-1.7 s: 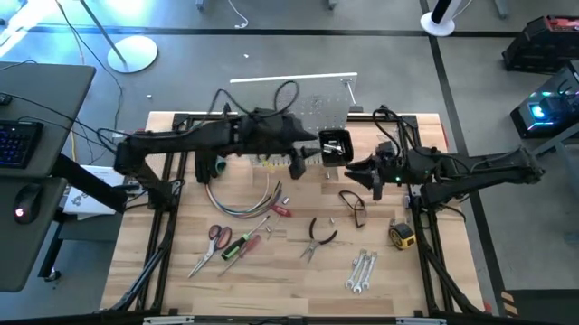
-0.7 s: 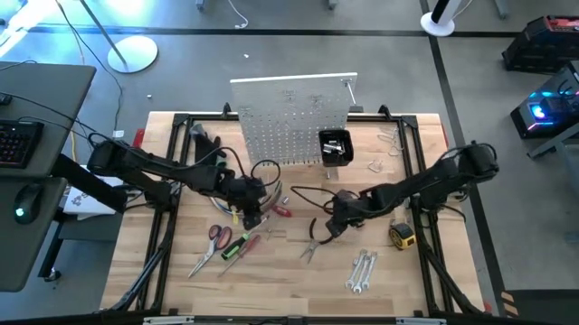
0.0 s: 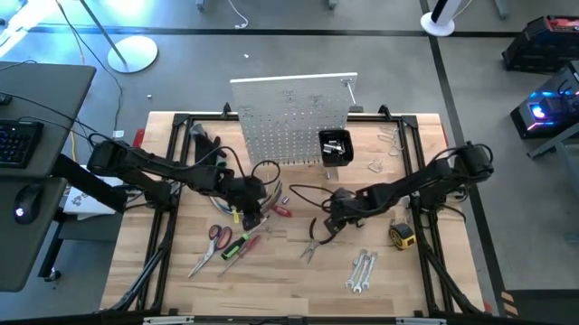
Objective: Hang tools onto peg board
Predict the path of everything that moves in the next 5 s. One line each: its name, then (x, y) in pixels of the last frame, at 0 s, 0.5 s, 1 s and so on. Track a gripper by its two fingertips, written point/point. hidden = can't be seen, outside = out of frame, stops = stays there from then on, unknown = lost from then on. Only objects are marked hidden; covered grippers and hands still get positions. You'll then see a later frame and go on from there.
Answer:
robot's right gripper: (331, 222)/(337, 218) (329, 222)/(335, 218) (334, 220)/(335, 220) (324, 188)/(324, 188) (326, 197)/(326, 197) (312, 245)/(314, 239) (313, 245)/(313, 245) (316, 238)/(316, 238) (318, 225)/(318, 225) (320, 217)/(324, 212) (327, 201)/(334, 192)

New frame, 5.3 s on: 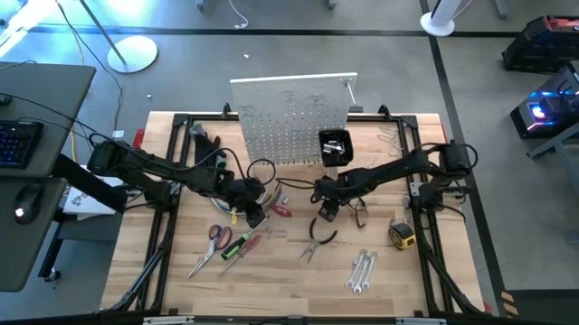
small metal socket: (331, 220) (331, 218) (333, 219) hidden hidden (334, 147) stops
robot's right gripper: (328, 205)/(335, 196) (336, 205)/(337, 203) (330, 207)/(330, 206) (331, 153)/(332, 151) (337, 139)/(341, 136) (326, 152)/(335, 143) (352, 212)/(360, 204) (379, 213)/(391, 210) (388, 220)/(397, 221) (373, 220)/(379, 221) (366, 225)/(369, 225)

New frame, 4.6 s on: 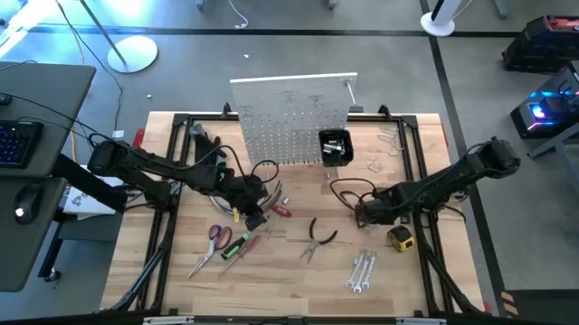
robot's right gripper: (371, 221)/(376, 222) (367, 229)/(370, 229) (362, 244)/(369, 240) (362, 252)/(367, 247) (356, 245)/(362, 240) (359, 248)/(365, 242) (364, 240)/(366, 238) (349, 210)/(351, 208) (335, 145)/(337, 143) (326, 143)/(331, 139) (345, 206)/(349, 200)

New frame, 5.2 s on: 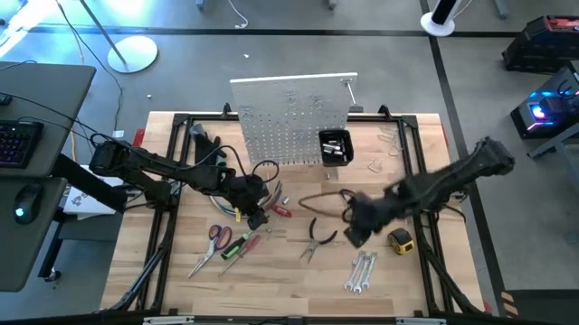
small metal socket: (353, 262) hidden hidden hidden hidden hidden hidden hidden hidden hidden (329, 149)
robot's right gripper: (350, 241)/(356, 237) (356, 267)/(364, 269) (349, 261)/(357, 263) (347, 263)/(354, 266) (347, 261)/(355, 263) (348, 257)/(356, 259) (353, 257)/(355, 257) (325, 223)/(326, 223) (336, 145)/(337, 145) (329, 145)/(337, 143) (327, 173)/(334, 165)

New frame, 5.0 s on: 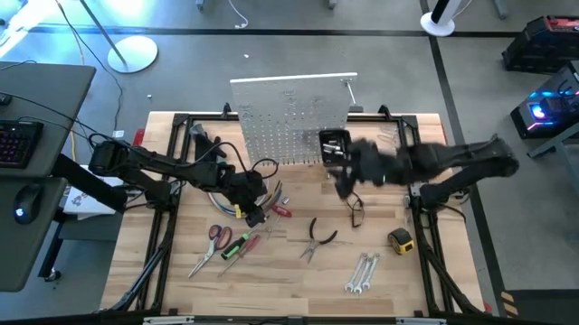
robot's left gripper: (259, 215)/(263, 221) (259, 217)/(263, 222) (258, 220)/(262, 225) (261, 225)/(265, 231) (250, 215)/(250, 215) (243, 208)/(243, 208) (243, 211)/(243, 211) (244, 215)/(244, 215) (249, 213)/(249, 213) (254, 181)/(254, 181) (270, 177)/(270, 177)
robot's right gripper: (327, 173)/(334, 165) (325, 205)/(334, 202) (322, 188)/(331, 187) (318, 189)/(326, 187) (312, 188)/(320, 187) (322, 183)/(331, 182) (323, 176)/(334, 176) (321, 176)/(332, 175) (317, 195)/(319, 195) (341, 162)/(344, 160) (336, 138)/(338, 137)

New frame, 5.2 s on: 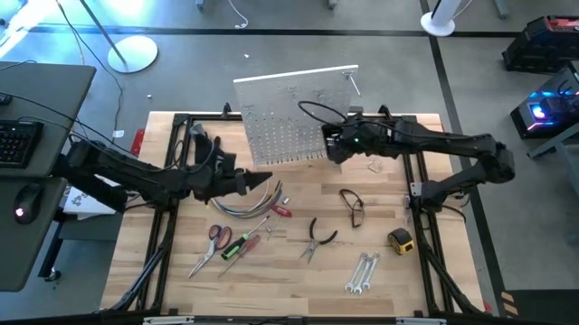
small metal socket: (286, 200) (286, 200) hidden hidden hidden hidden hidden (327, 172) (328, 168) (331, 159) (335, 150)
robot's left gripper: (272, 174)/(272, 174) (276, 175)/(276, 175) (274, 191)/(276, 195) (284, 199)/(290, 207) (283, 193)/(290, 201) (281, 191)/(288, 200) (284, 198)/(288, 202) (301, 189)/(303, 192) (339, 150)/(341, 153) (335, 135)/(340, 141) (334, 149)/(338, 160)
robot's right gripper: (341, 141)/(343, 139) (335, 142)/(345, 136) (342, 141)/(352, 136) (344, 146)/(355, 141) (346, 145)/(356, 140) (346, 145)/(356, 140) (346, 145)/(356, 140) (346, 141)/(356, 135) (352, 132)/(362, 127) stops

